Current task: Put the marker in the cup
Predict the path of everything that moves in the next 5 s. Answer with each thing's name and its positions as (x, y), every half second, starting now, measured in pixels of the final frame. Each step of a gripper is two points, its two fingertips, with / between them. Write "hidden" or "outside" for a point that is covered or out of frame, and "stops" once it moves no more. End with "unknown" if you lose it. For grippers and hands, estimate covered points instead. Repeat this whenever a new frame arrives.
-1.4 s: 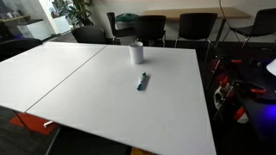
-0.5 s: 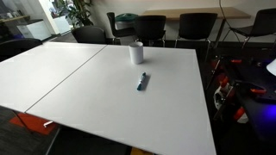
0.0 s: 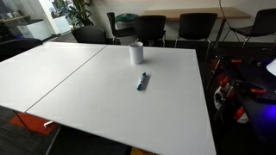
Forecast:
gripper: outside outside outside outside (169, 17)/(146, 12) (161, 43)/(138, 40) (156, 55)/(134, 53) (148, 60)/(128, 59) (148, 71)/(129, 70) (148, 78)/(132, 76) (149, 81)/(133, 80)

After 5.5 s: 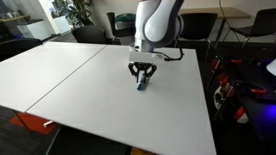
teal marker: (141, 81) (141, 79) (141, 77) (140, 65) (139, 53) (143, 44) (142, 36) (143, 32) (142, 31) (141, 33) hidden
gripper: (144, 82)/(138, 81) (143, 81)/(140, 80) (143, 79)/(140, 79) (140, 72)/(136, 72) (141, 55)/(137, 54) (145, 43)/(141, 43) (144, 34)/(141, 34) (144, 30)/(141, 30) (144, 27)/(141, 27) (143, 29)/(140, 29) (138, 31)/(135, 31)

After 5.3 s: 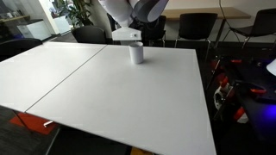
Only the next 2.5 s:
gripper: (137, 32)/(134, 32) (134, 37)/(132, 37) (135, 43)/(132, 43) (139, 44)/(132, 44) (146, 36)/(132, 35) (150, 26)/(135, 23)

